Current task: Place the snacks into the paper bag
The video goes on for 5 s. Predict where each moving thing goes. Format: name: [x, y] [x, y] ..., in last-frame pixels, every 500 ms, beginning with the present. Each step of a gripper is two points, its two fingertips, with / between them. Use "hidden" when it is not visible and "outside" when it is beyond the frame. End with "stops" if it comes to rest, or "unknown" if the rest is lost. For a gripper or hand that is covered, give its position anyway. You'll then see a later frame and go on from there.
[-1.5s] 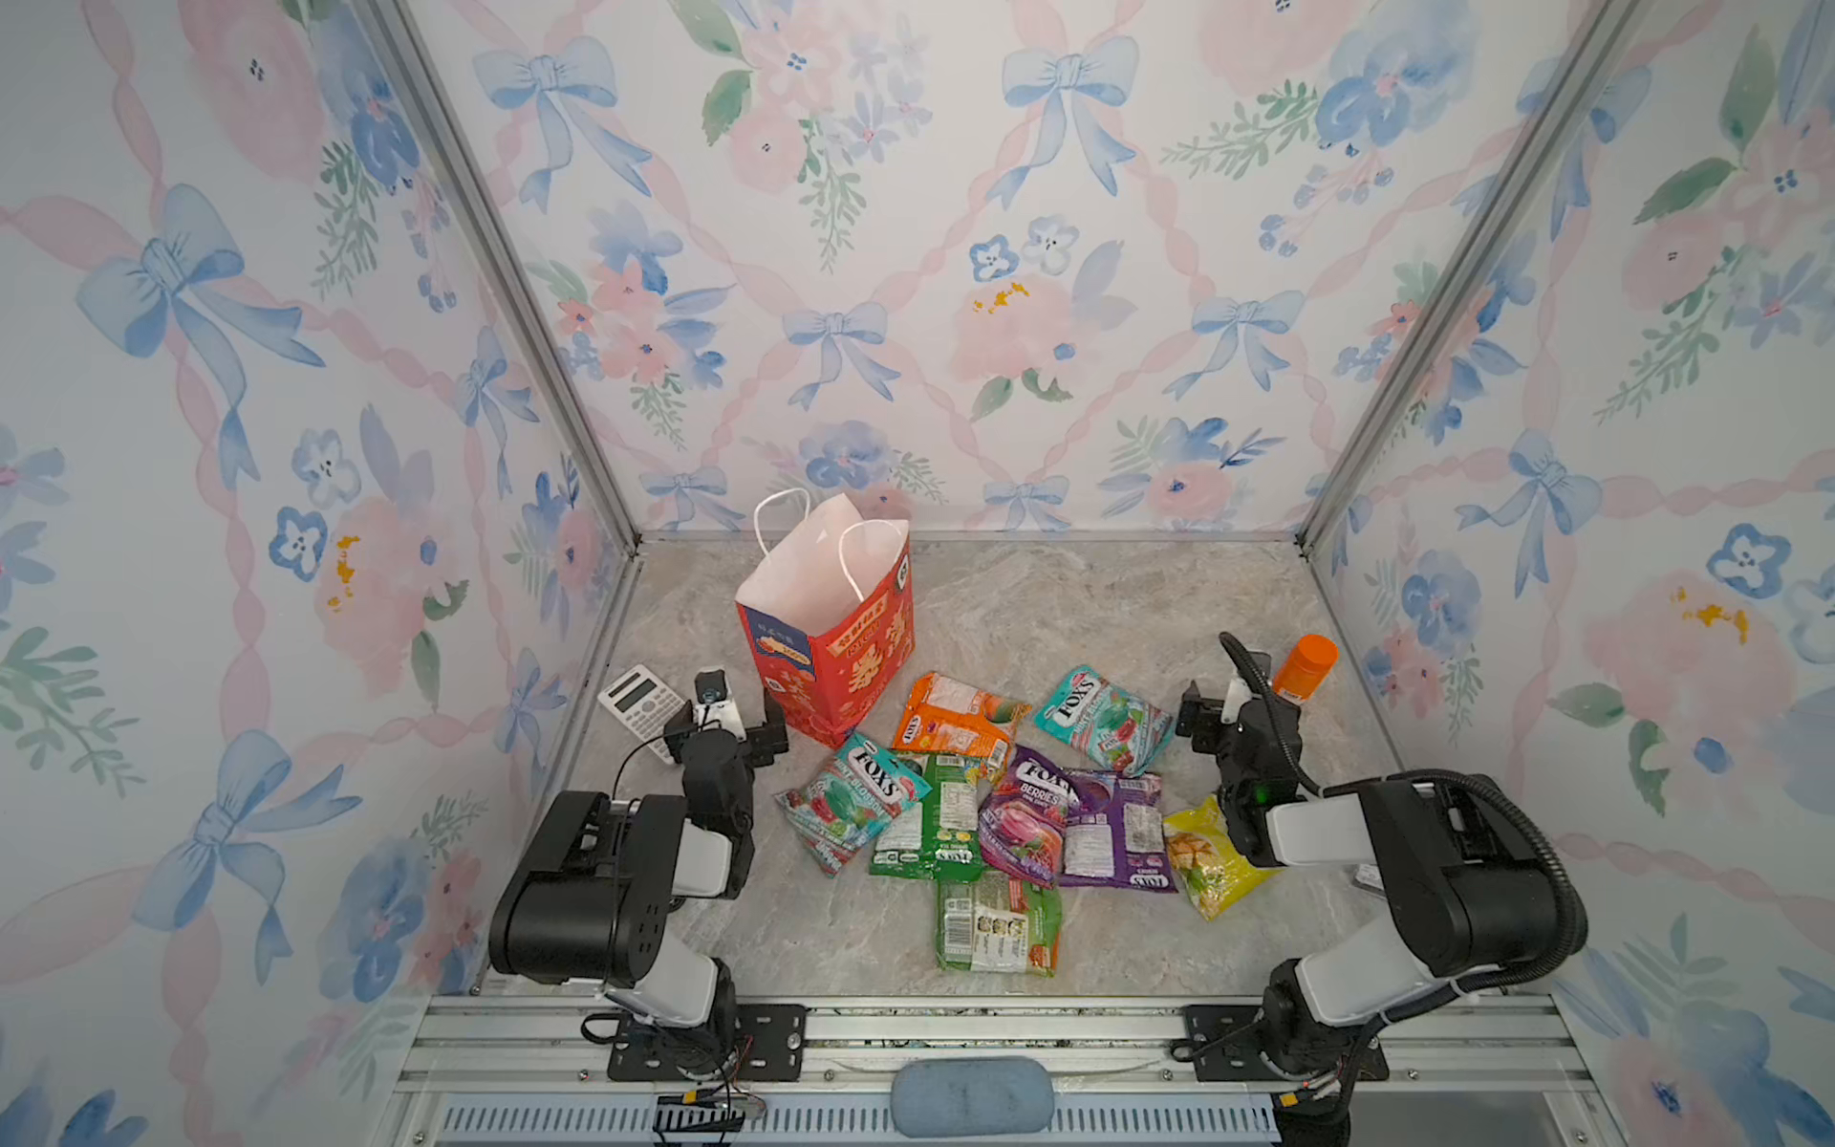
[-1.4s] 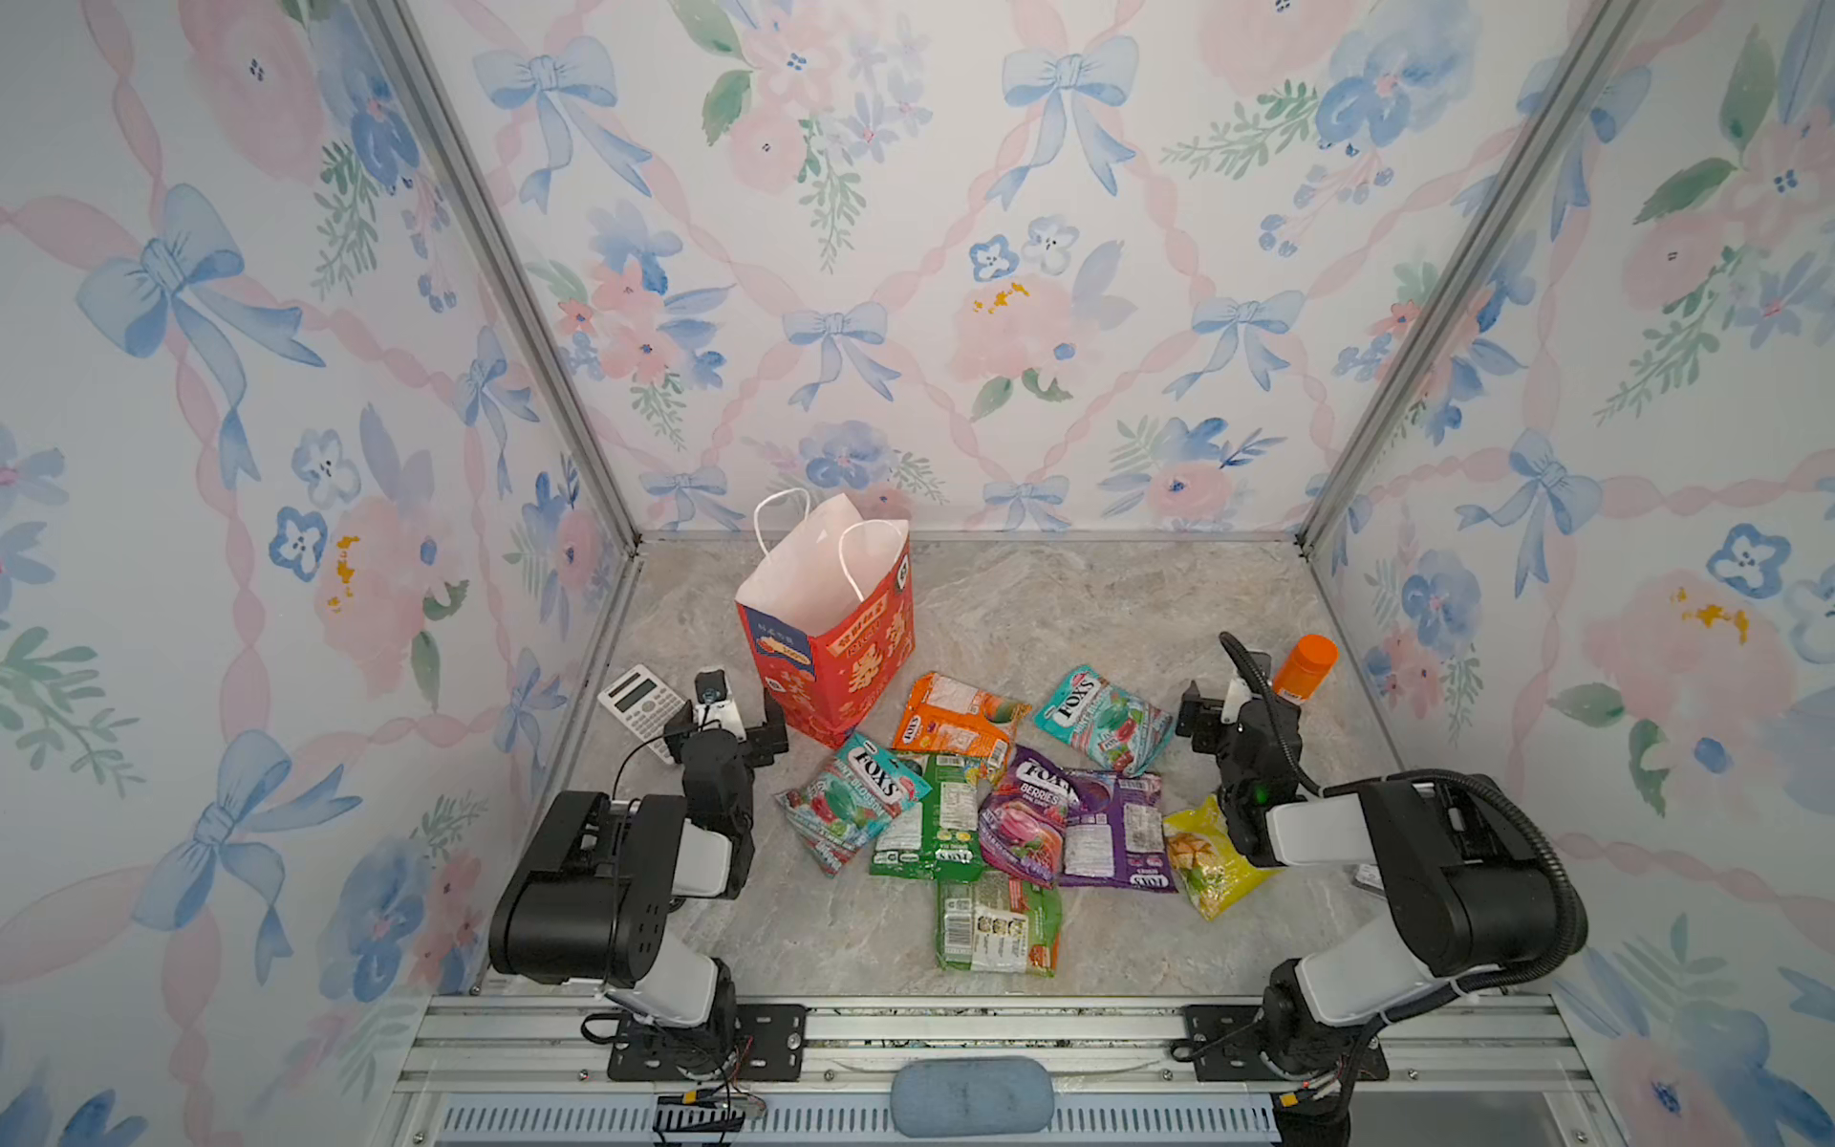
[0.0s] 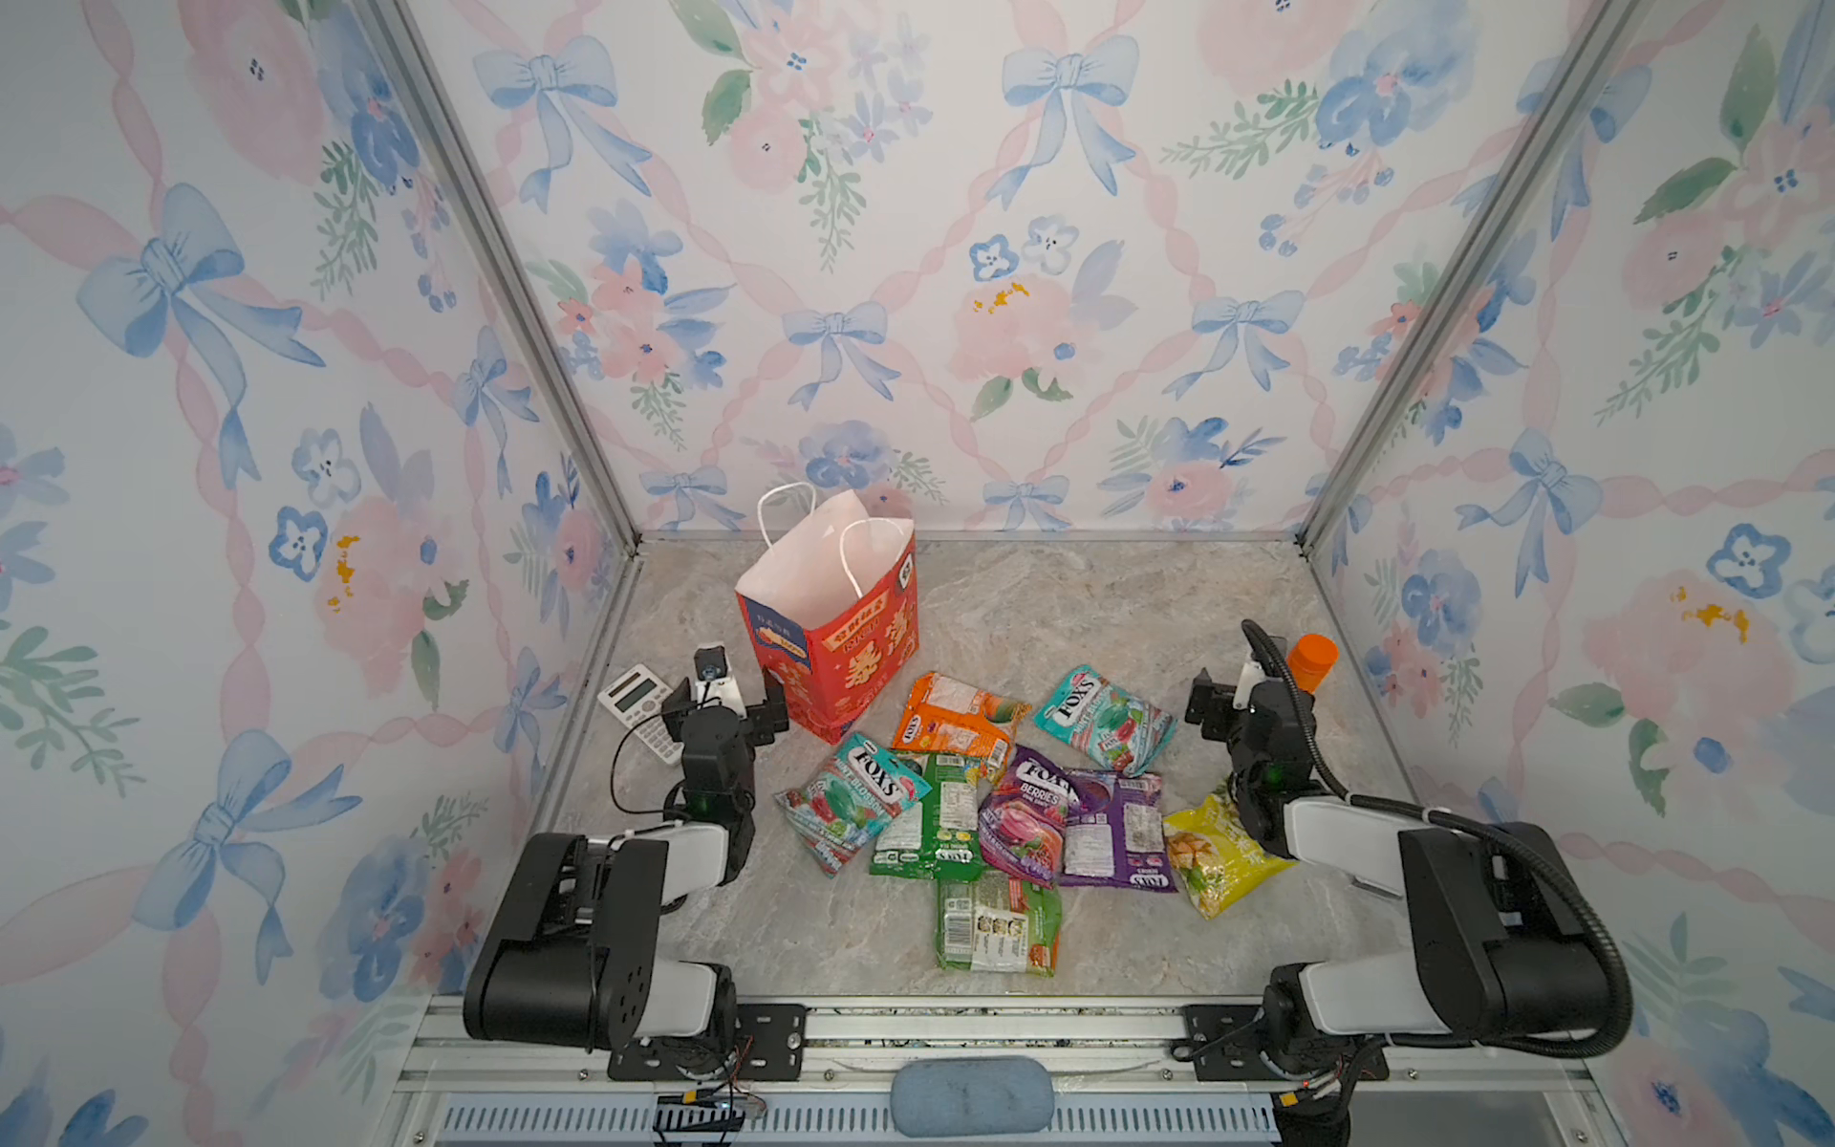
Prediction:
purple and pink Fox's candy packet: [1032, 814] [1032, 814] [1032, 814] [1032, 814] [1032, 814] [1032, 814] [1032, 814] [1032, 814] [1032, 814] [1034, 790] [1037, 727]
robot's left gripper: [696, 681]/[766, 672] [668, 692]/[731, 658] [647, 594]/[713, 565] [723, 546]/[774, 538] [738, 551]/[780, 547] [772, 562]/[783, 561] [775, 570]/[805, 567] [789, 569]/[798, 568] [799, 570]/[799, 570] stops
robot's right gripper: [1203, 675]/[1275, 684] [1224, 627]/[1289, 657] [1139, 642]/[1202, 659] [1114, 653]/[1175, 666] [1107, 657]/[1168, 670] [1054, 685]/[1109, 694] [1084, 768]/[1139, 784] [1089, 814]/[1131, 830] [1052, 825]/[1086, 838] [1047, 832]/[1057, 835] [1061, 781]/[1062, 781]

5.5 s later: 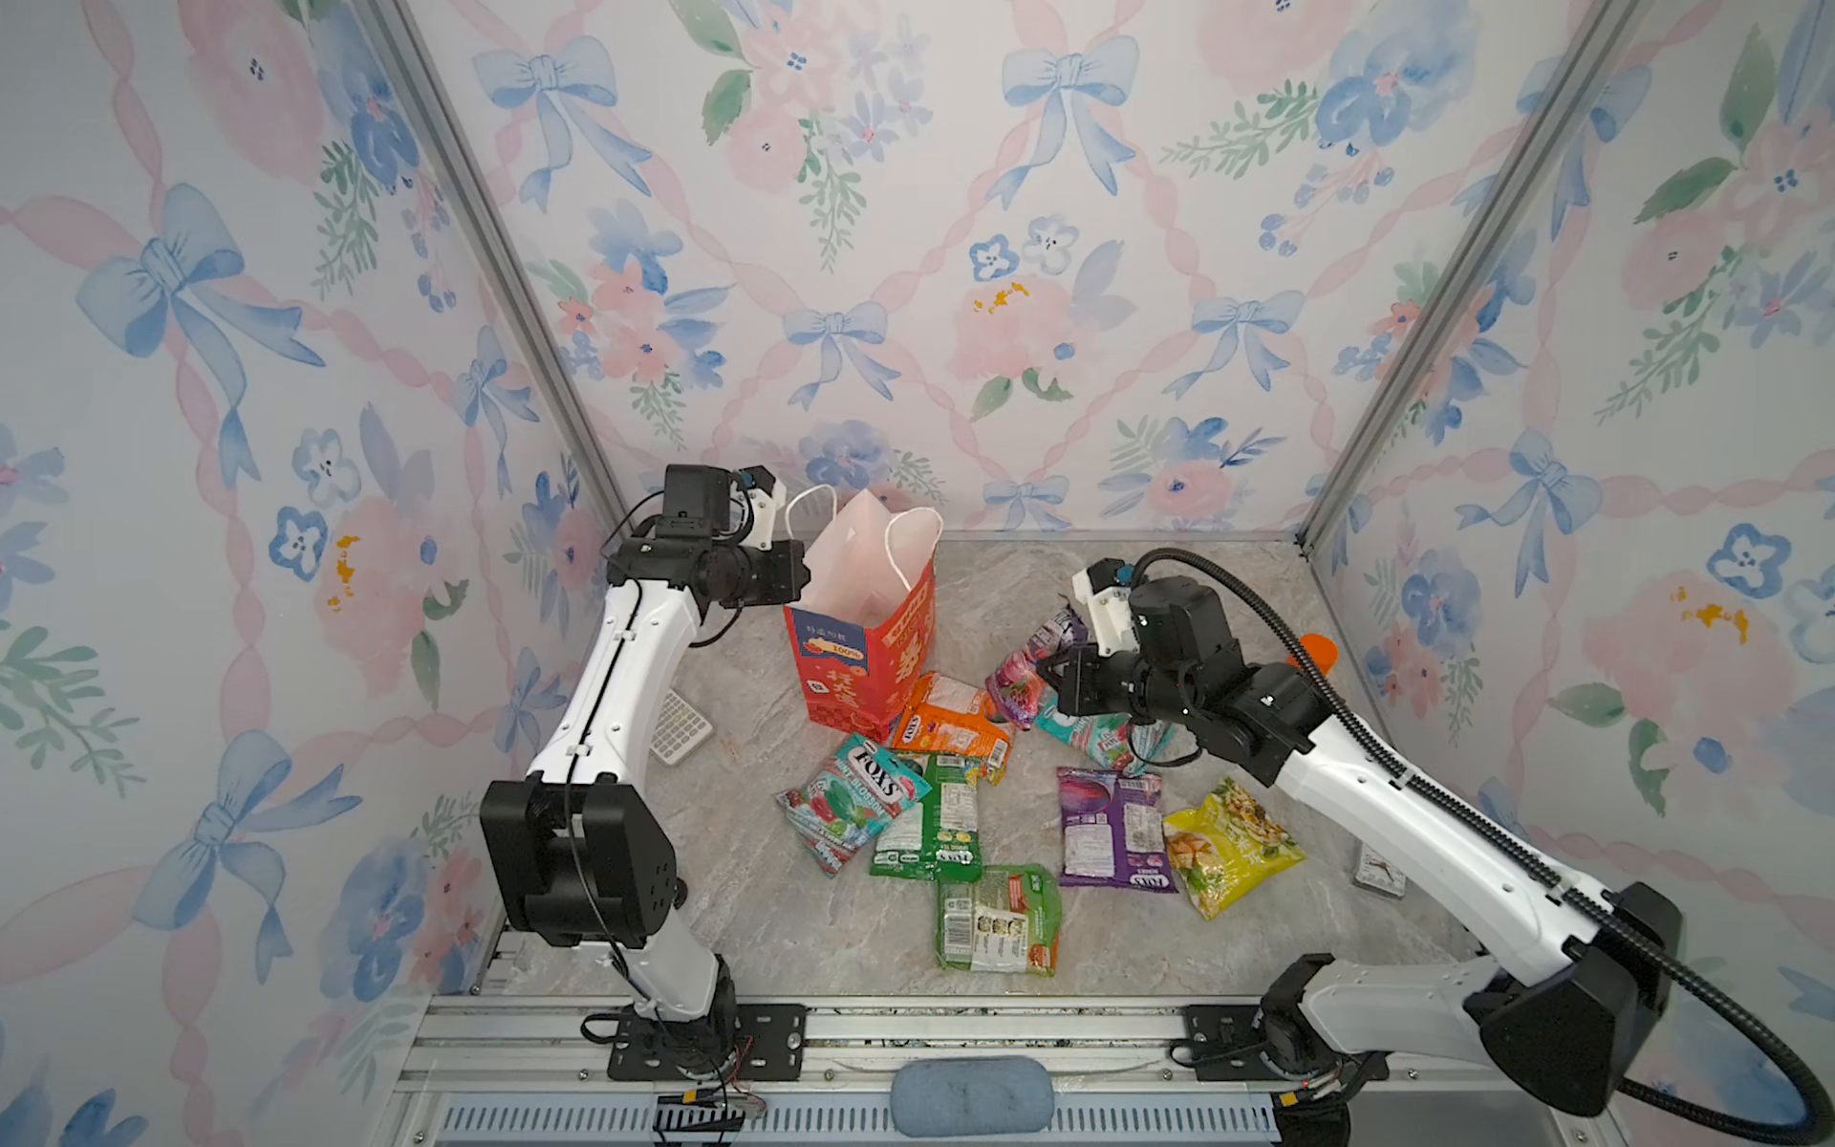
purple and pink Fox's candy packet: [1041, 665] [939, 608] [857, 560] [862, 554] [882, 562] [877, 589] [873, 617] [874, 643] stops
robot's right gripper: [1040, 668]/[1041, 668] [946, 600]/[947, 599] [849, 560]/[850, 559] [870, 539]/[872, 538] [870, 545]/[872, 545] [853, 563]/[854, 562] [849, 564]/[866, 558] [892, 567]/[934, 549] [996, 723]/[1056, 710] [1029, 806]/[1084, 807] [981, 822]/[1015, 823]

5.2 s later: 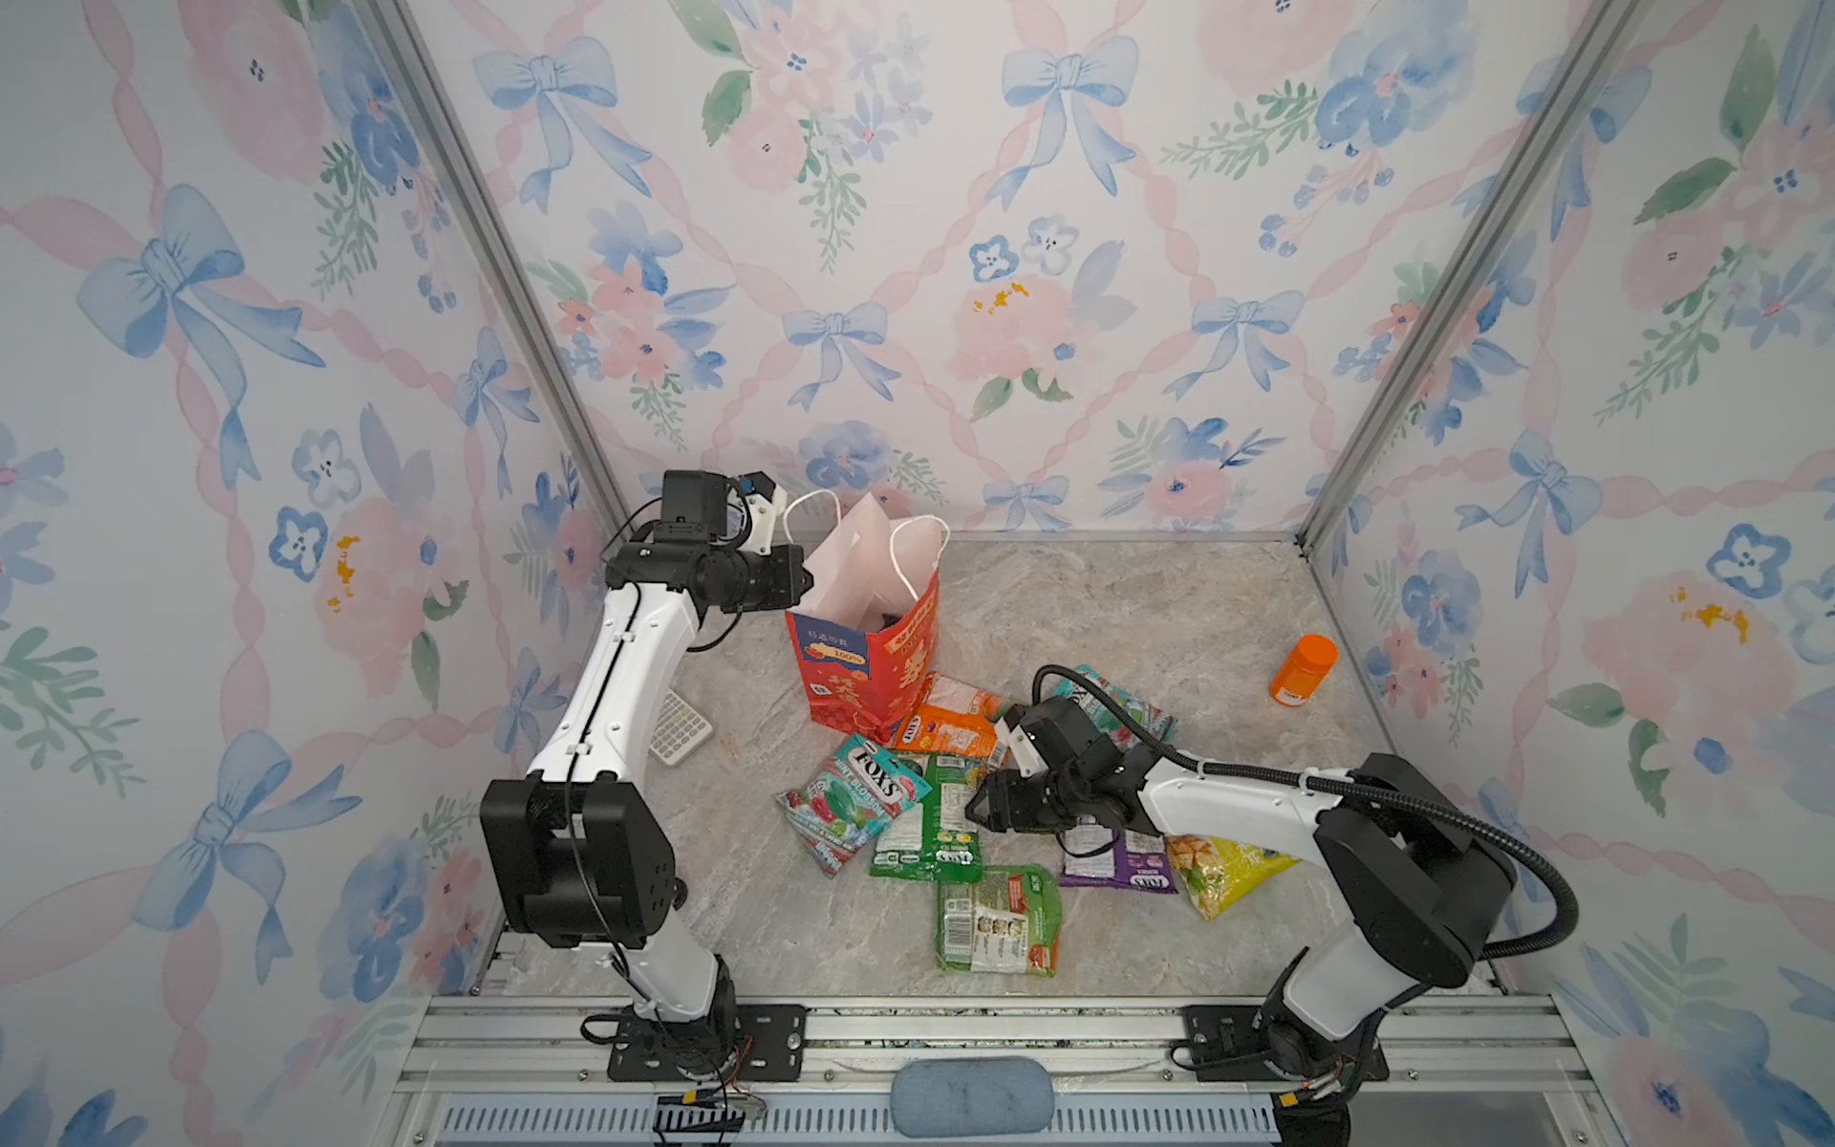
dark green candy packet: [932, 817] [932, 817] [932, 817] [950, 803] [933, 772] [907, 737] [880, 703] [873, 628] [877, 556] [880, 575] [883, 593]
robot's right gripper: [967, 815]/[999, 817] [956, 815]/[977, 817] [953, 814]/[966, 816] [968, 796]/[970, 796] [1000, 744]/[1001, 744] [978, 708]/[980, 708] [892, 697]/[894, 696] [853, 610]/[855, 610] [881, 547]/[882, 547] [879, 548]/[880, 548] [865, 597]/[867, 596]

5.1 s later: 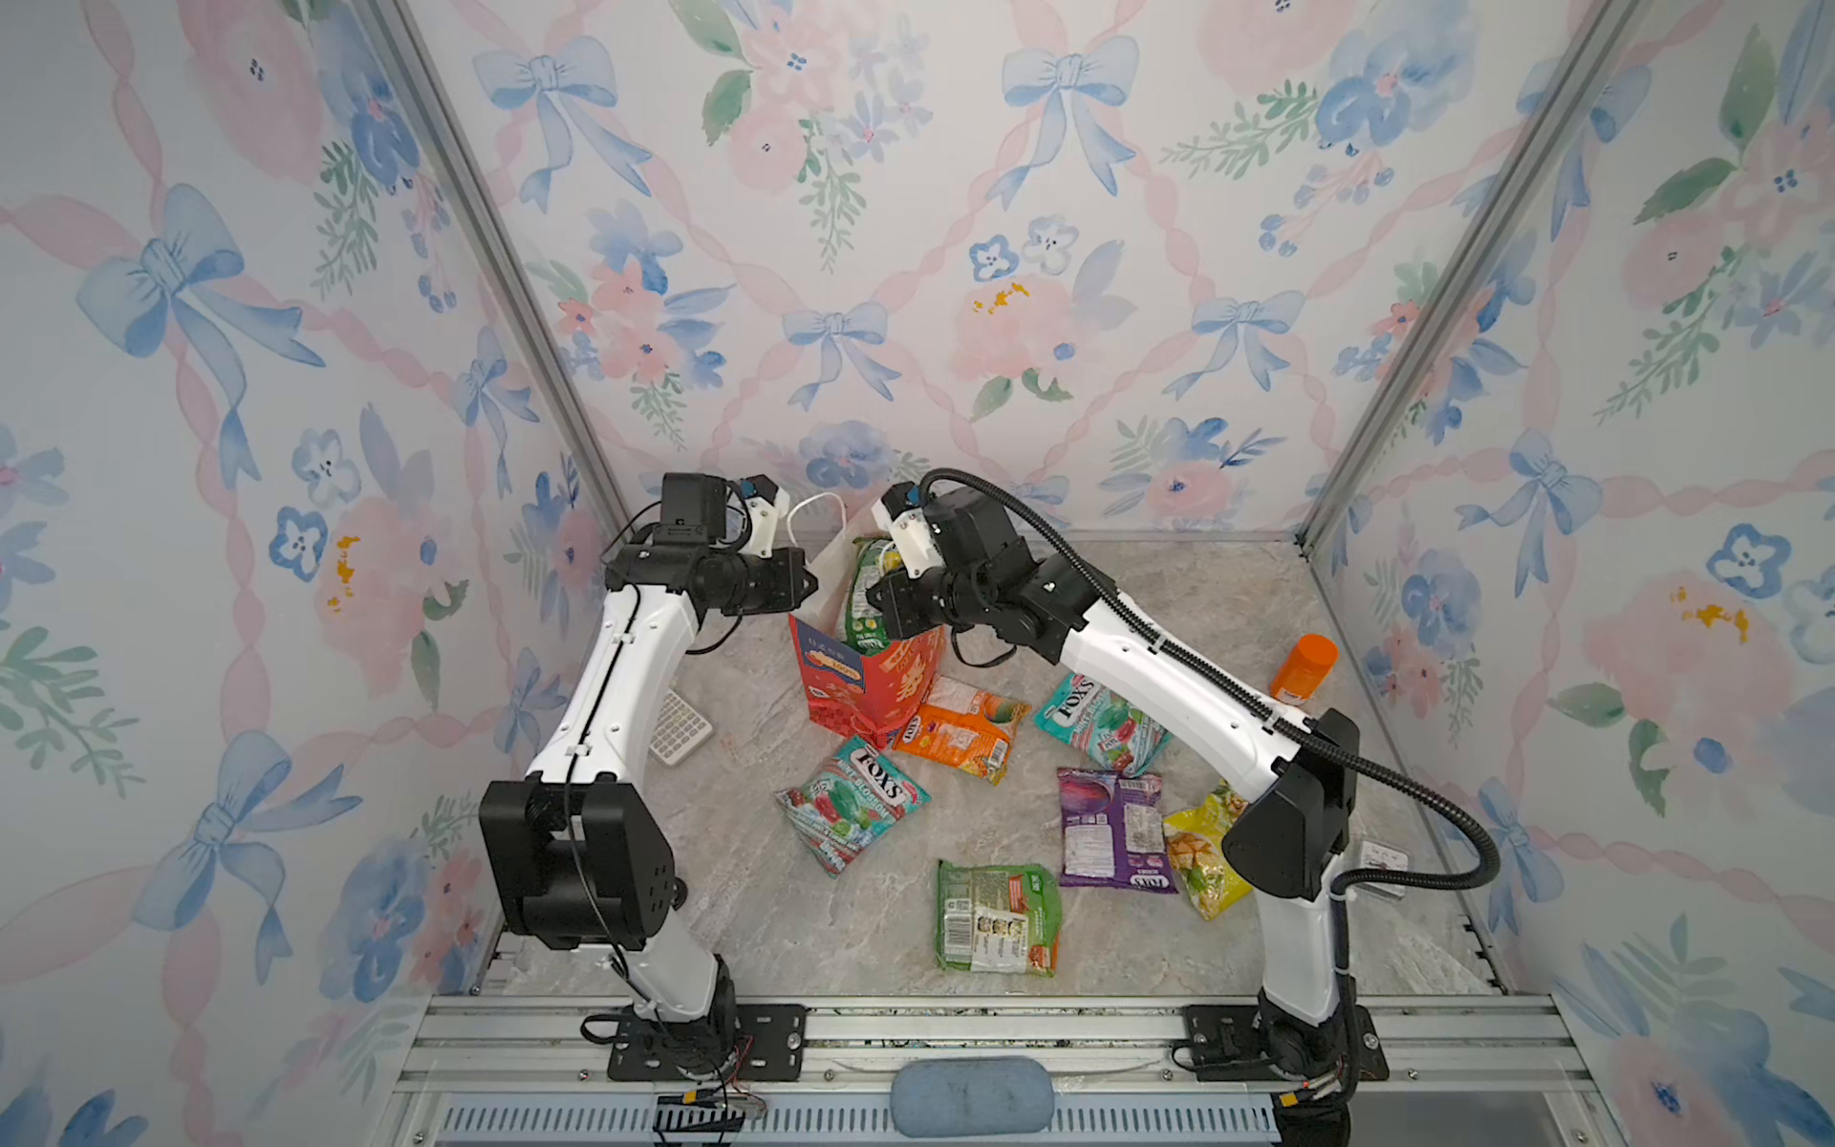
dark green candy packet: [883, 596] [885, 612] [888, 637] stops
purple candy packet with white labels: [1112, 829] [1112, 829] [1112, 829] [1112, 829] [1112, 829] [1112, 829] [1112, 829] [1107, 829] [1087, 823] [1078, 820] [1071, 816]
robot's right gripper: [867, 597]/[869, 596] [866, 587]/[867, 586] [864, 580]/[899, 572] [904, 593]/[963, 571] [983, 720]/[1046, 706] [1010, 798]/[1077, 789] [1076, 771]/[1143, 781] [1104, 813]/[1171, 830] [1082, 812]/[1135, 830] [1092, 820]/[1136, 838] [1089, 823]/[1109, 835]

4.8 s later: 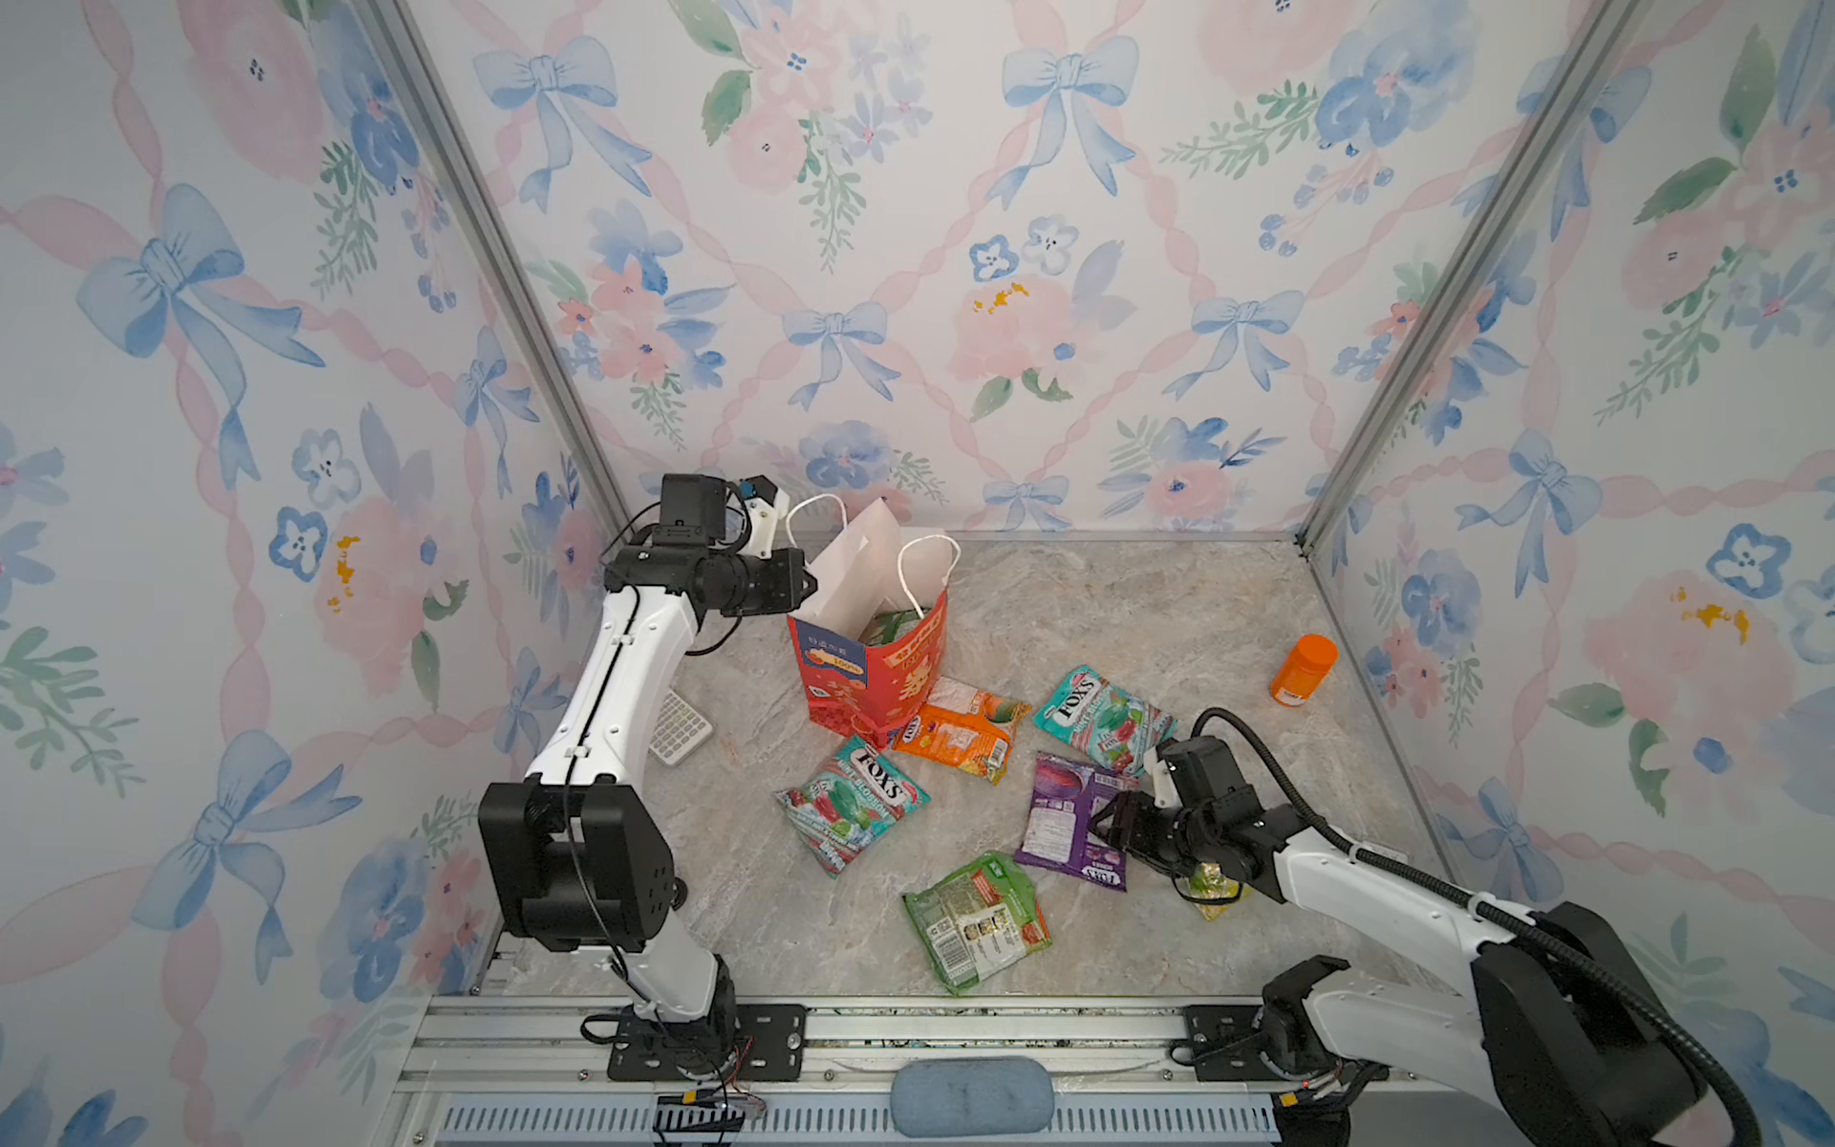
purple candy packet with white labels: [1078, 820] [1065, 807] [1066, 778] [1033, 737] [936, 737] [877, 684] [842, 595] [865, 545] [889, 547] [891, 572] [895, 603]
robot's right gripper: [1091, 826]/[1123, 843] [1091, 822]/[1092, 823] [1077, 770]/[1080, 771] [1028, 733]/[1031, 734] [934, 724]/[936, 724] [866, 681]/[868, 680] [836, 581]/[837, 580] [881, 519]/[882, 518] [891, 530]/[893, 530] [894, 554]/[895, 554] [880, 560]/[882, 560]

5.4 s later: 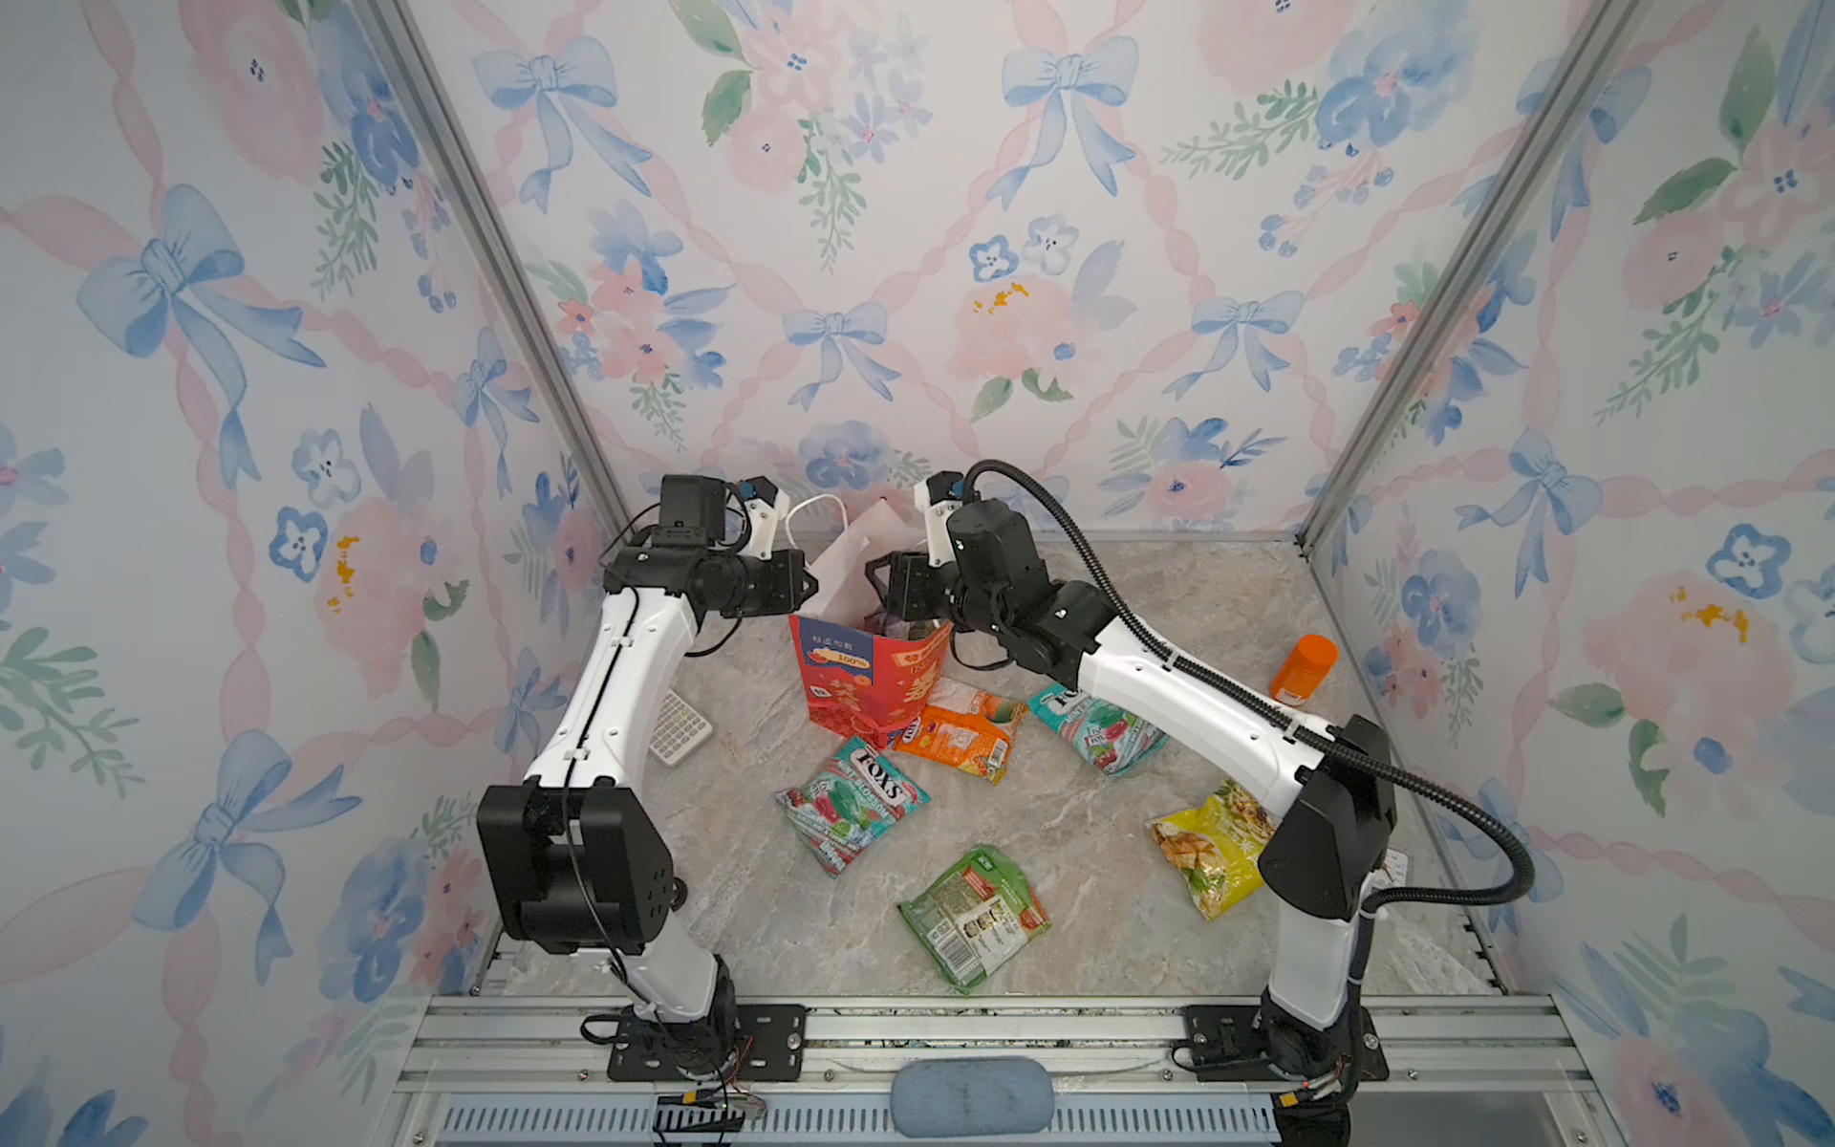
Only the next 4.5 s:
robot's right gripper: [869, 566]/[903, 565] [921, 573]/[985, 564] [993, 686]/[1060, 679] [1071, 695]/[1136, 703] [1090, 702]/[1152, 713] [1063, 735]/[1125, 745] [1095, 720]/[1149, 736] [1097, 731]/[1136, 748] [1095, 723]/[1129, 741] [1103, 721]/[1109, 724]

